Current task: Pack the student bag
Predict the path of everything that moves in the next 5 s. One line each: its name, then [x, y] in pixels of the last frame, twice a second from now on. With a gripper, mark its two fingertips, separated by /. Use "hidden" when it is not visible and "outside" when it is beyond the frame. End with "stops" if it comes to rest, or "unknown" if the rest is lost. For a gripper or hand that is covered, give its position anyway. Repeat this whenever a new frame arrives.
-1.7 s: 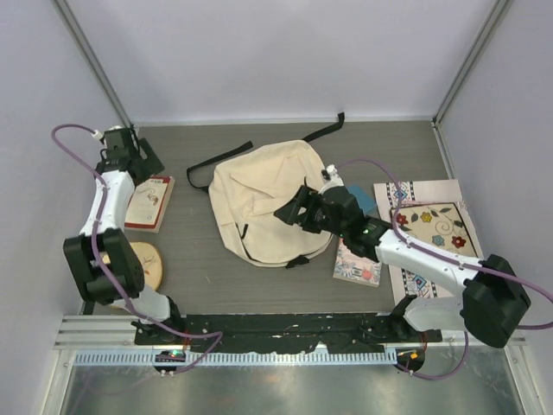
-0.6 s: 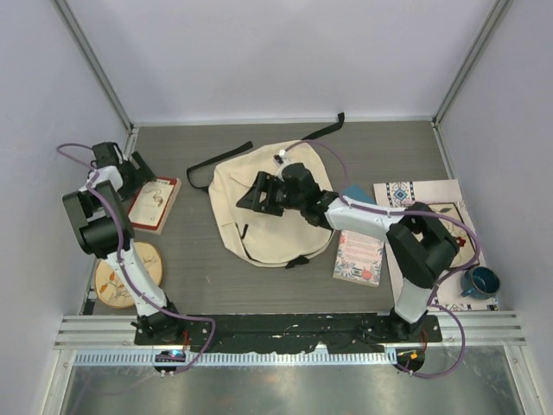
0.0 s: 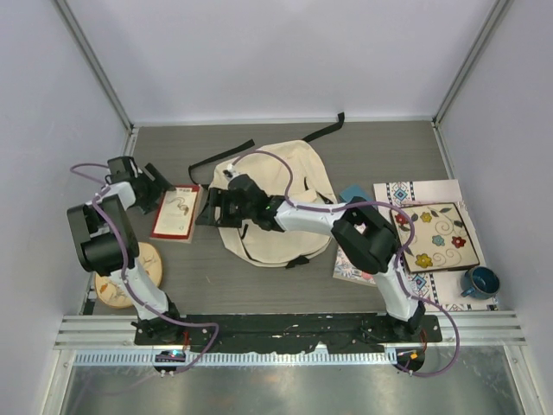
red-bordered cream book: [176, 214] [184, 216] [186, 217] [186, 217] [189, 219] [212, 200] [235, 187] [243, 194] [251, 189] [266, 179] [272, 179]
robot's left gripper: [160, 205]/[175, 189] [167, 215]/[180, 198] [168, 215]/[180, 199] [167, 214]/[179, 199] [163, 217]/[178, 197] [150, 160]/[170, 143] [219, 170]/[232, 162] [249, 174]/[253, 174] [238, 171]/[244, 166] [254, 163]/[259, 156] [260, 166]/[263, 158]
robot's right gripper: [198, 222]/[216, 224] [195, 223]/[210, 225] [199, 225]/[205, 225] [188, 221]/[197, 223] [196, 225]/[198, 225] [212, 196]/[213, 196] [255, 197]/[256, 197] [263, 203]/[264, 203] [296, 206]/[310, 210] [284, 219]/[293, 226] [293, 190]/[297, 200]

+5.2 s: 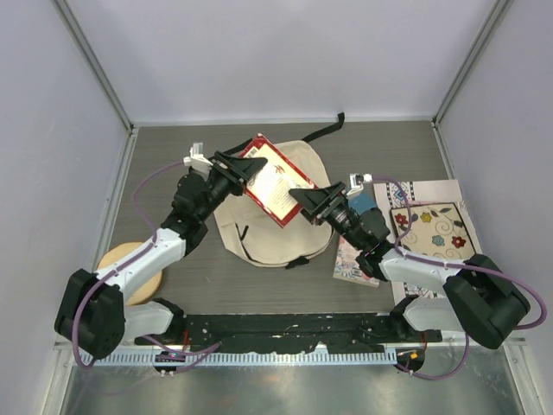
red-bordered cream book: [276, 180] [288, 184] [339, 190] [371, 194] [368, 196] [370, 200] [380, 204] [378, 204] [374, 207] [349, 217] [324, 221]
robot's left gripper: [263, 167]/[265, 159] [272, 177]/[278, 161] [288, 218]/[315, 228] [279, 242]/[298, 260] [287, 245]/[301, 258] [295, 251]/[295, 251] [300, 243]/[300, 243] [307, 226]/[307, 226] [313, 212]/[313, 212] [297, 197]/[297, 197] [296, 195]/[296, 195]
robot's right gripper: [291, 190]/[291, 197] [301, 193]/[302, 195] [371, 198]/[373, 200] [373, 207]/[376, 210] [371, 208]/[374, 211] [372, 211]/[375, 214] [382, 216]/[385, 219] [380, 213]/[383, 217] [378, 217]/[381, 220] [352, 235]/[355, 238] [333, 230]/[334, 233]

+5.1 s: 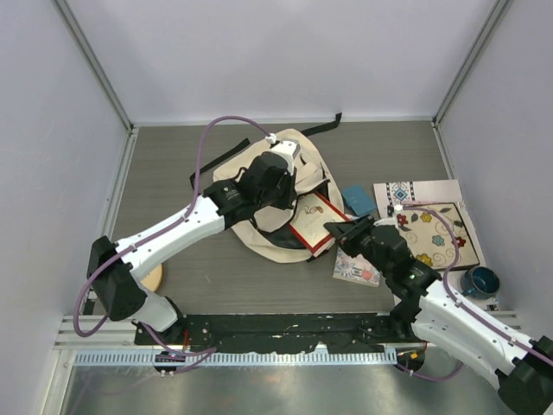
red-bordered cream book: [317, 222] [306, 212] hidden hidden hidden hidden hidden hidden hidden hidden hidden
robot's left gripper: [296, 195]/[296, 195] [298, 197]/[298, 197] [297, 196]/[297, 196] [290, 196]/[290, 196] [287, 197]/[287, 197] [280, 213]/[302, 218] [325, 232]/[348, 238] [335, 252]/[357, 255] [334, 260]/[355, 262] [340, 261]/[350, 261] [343, 260]/[349, 260]
robot's right gripper: [326, 225]/[327, 228] [315, 215]/[316, 218] [296, 191]/[297, 195] [284, 192]/[292, 205] [295, 205]/[308, 220] [346, 216]/[363, 233] [378, 233]/[397, 253] [369, 243]/[388, 262] [364, 245]/[383, 263] stops

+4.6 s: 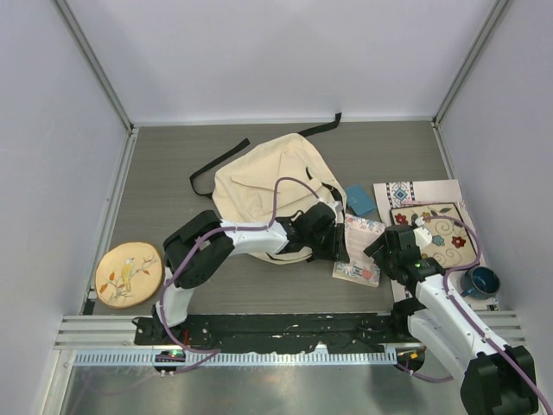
pink floral book: [359, 251] [361, 250] [362, 251] [361, 252] [361, 252] [361, 252] [361, 251] [362, 251] [362, 249] [364, 238] [364, 215]
robot's left gripper: [341, 260]/[350, 261] [345, 259]/[351, 260] [361, 226]/[361, 226] [336, 250]/[358, 253] [335, 263]/[357, 265] [340, 262]/[353, 263] [340, 261]/[352, 262] [346, 259]/[356, 259] [355, 258]/[355, 258] [354, 254]/[355, 254] [349, 219]/[350, 219]
robot's right gripper: [366, 250]/[381, 264] [365, 246]/[383, 263] [378, 212]/[398, 232] [371, 234]/[392, 252] [366, 244]/[387, 262] [363, 245]/[382, 263] [363, 244]/[382, 263] [363, 244]/[383, 262] [363, 244]/[383, 262] [376, 212]/[398, 230] [390, 197]/[414, 215]

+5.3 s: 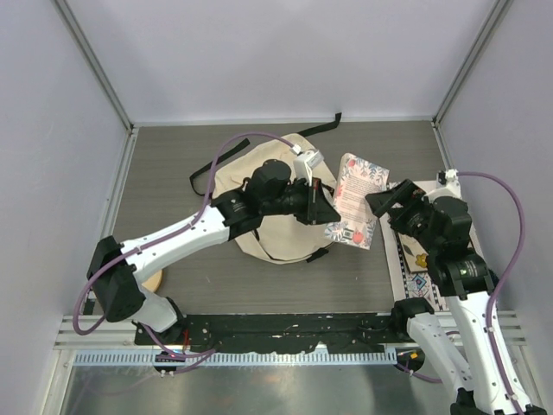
pink floral book: [357, 201] [347, 203] [342, 203] [337, 214] [332, 234] [329, 239] [328, 236] [327, 236] [324, 218] [322, 209] [316, 212]
robot's left gripper: [339, 217]/[340, 218] [334, 219]/[334, 219] [334, 215]/[334, 215] [326, 220]/[326, 220] [316, 245]/[317, 245] [314, 248]/[314, 248] [310, 249]/[313, 248] [307, 249]/[316, 247] [294, 212]/[313, 211] [304, 189]/[313, 188] [313, 187]/[313, 187]
robot's right gripper: [368, 196]/[389, 209] [348, 191]/[364, 199] [344, 189]/[356, 195] [336, 197]/[346, 207] [332, 227]/[345, 241] [331, 232]/[341, 243] [334, 227]/[341, 234] [334, 232]/[337, 235] [330, 215]/[331, 217] [331, 205]/[330, 206] [329, 208]/[328, 209]

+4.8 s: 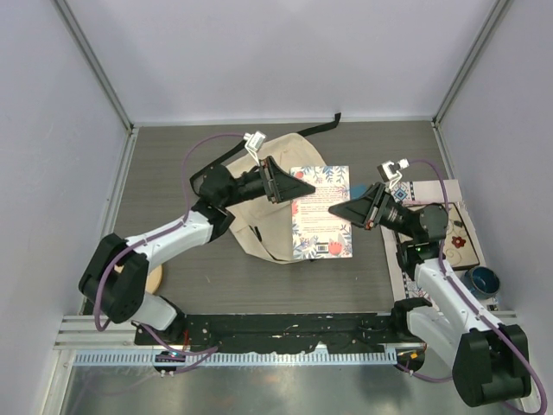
pink floral book: [321, 213] [306, 210] [287, 200] [285, 193] [289, 190] [293, 188] [334, 193] [377, 203] [388, 208] stops
robot's left gripper: [312, 186]/[314, 187] [304, 187]/[306, 187] [269, 180]/[272, 177] [267, 177]/[269, 174] [271, 178]/[272, 174] [274, 176]/[275, 172] [277, 210]/[299, 203] [296, 243]/[320, 257] [302, 238]/[321, 252] [308, 243]/[317, 250] [313, 246]/[313, 246]
robot's right gripper: [330, 208]/[329, 209] [329, 197]/[332, 201] [329, 220]/[333, 231] [311, 216]/[313, 227] [304, 203]/[304, 213] [303, 203]/[303, 206] [337, 207]/[340, 210] [382, 214]/[388, 219] [383, 219]/[389, 224] stops

